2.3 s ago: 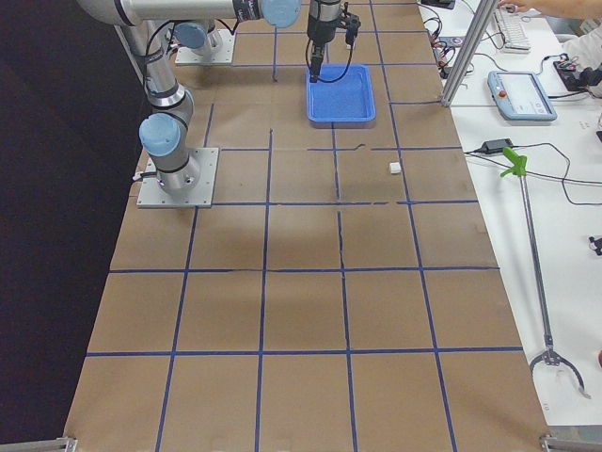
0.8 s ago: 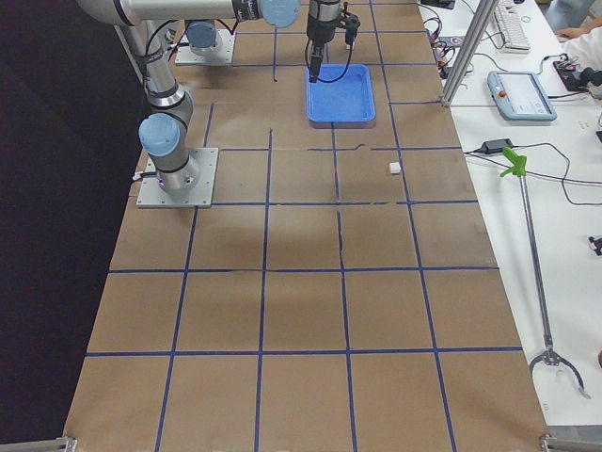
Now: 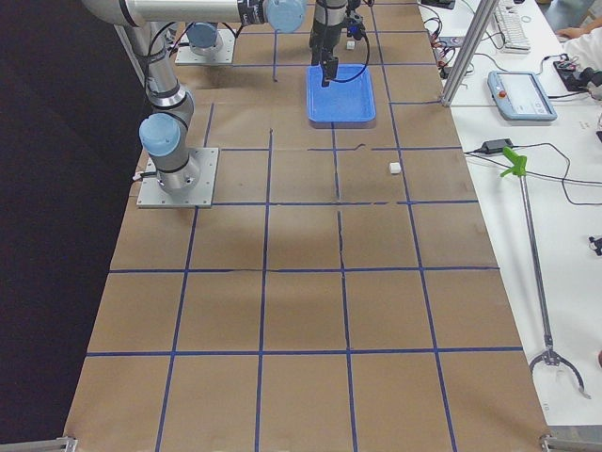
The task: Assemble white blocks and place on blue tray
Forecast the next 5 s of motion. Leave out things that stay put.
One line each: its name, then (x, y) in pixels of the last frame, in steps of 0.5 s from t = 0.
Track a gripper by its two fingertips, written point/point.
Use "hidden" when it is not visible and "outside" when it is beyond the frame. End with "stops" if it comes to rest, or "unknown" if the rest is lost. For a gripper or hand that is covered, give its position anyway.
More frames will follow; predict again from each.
white block: (350, 44) hidden hidden hidden (350, 44) (349, 58) (342, 74) (336, 84) (333, 89) (329, 92) (329, 92)
robot's left gripper: (349, 25)/(349, 36) (350, 33)/(349, 44) (352, 38)/(351, 48) (351, 43)/(350, 51) (352, 43)/(352, 48) (353, 53)/(351, 57) (343, 78)/(337, 82) (339, 87)/(331, 89) (337, 91)/(329, 92) (333, 95)/(324, 96) (340, 89)/(319, 91)
robot's right gripper: (315, 67)/(324, 86) (323, 83)/(346, 96) (348, 104)/(378, 107) (376, 122)/(404, 122) (381, 145)/(408, 143) (386, 160)/(411, 158) (388, 167)/(412, 165) (385, 171)/(409, 170) (381, 171)/(404, 170) (383, 171)/(402, 170) (387, 170)/(401, 169)

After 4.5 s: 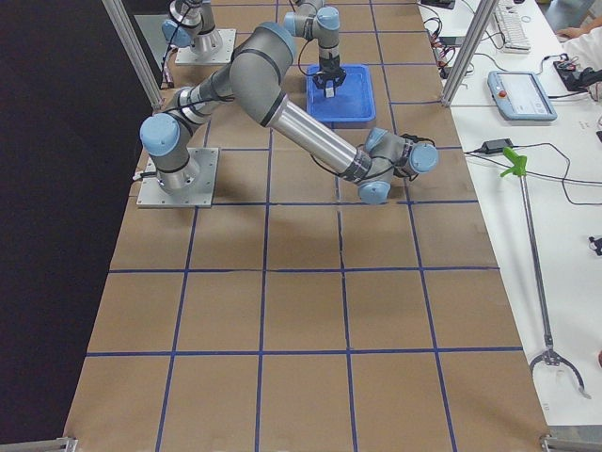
white block: hidden hidden hidden hidden hidden hidden (370, 97) (349, 96) (336, 97) (332, 99) (330, 98)
robot's left gripper: (333, 95)/(324, 96) (340, 89)/(319, 91) (332, 58)/(310, 59) (316, 21)/(294, 21) (316, 4)/(294, 6) outside outside outside outside outside outside
robot's right gripper: (383, 171)/(402, 170) (387, 170)/(401, 169) (391, 168)/(401, 168) (394, 162)/(403, 161) (392, 136)/(401, 135) (380, 106)/(389, 106) (359, 98)/(368, 98) (341, 97)/(349, 97) (331, 98)/(340, 98) (328, 100)/(336, 100) (326, 99)/(334, 99)

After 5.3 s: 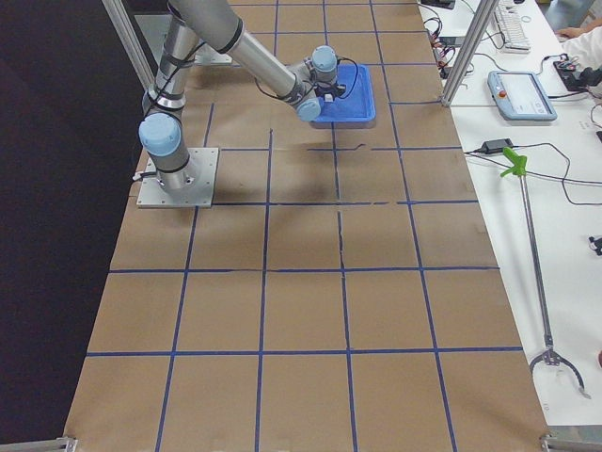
robot's right gripper: (325, 98)/(333, 98) (324, 98)/(332, 98) (324, 98)/(332, 99) (324, 98)/(332, 99) (324, 98)/(333, 98) (324, 98)/(334, 98) (322, 95)/(341, 95) (331, 87)/(352, 91) (343, 83)/(364, 93) (341, 83)/(357, 98) (326, 73)/(332, 91)

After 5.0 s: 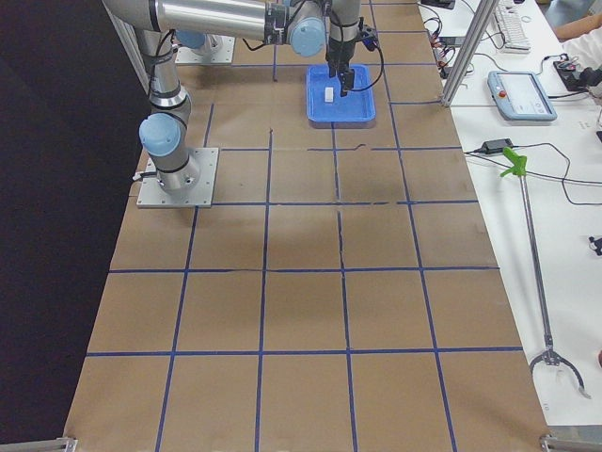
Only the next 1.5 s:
robot's right gripper: (326, 73)/(332, 91) (311, 61)/(313, 80) (315, 62)/(316, 82) (316, 63)/(317, 83)

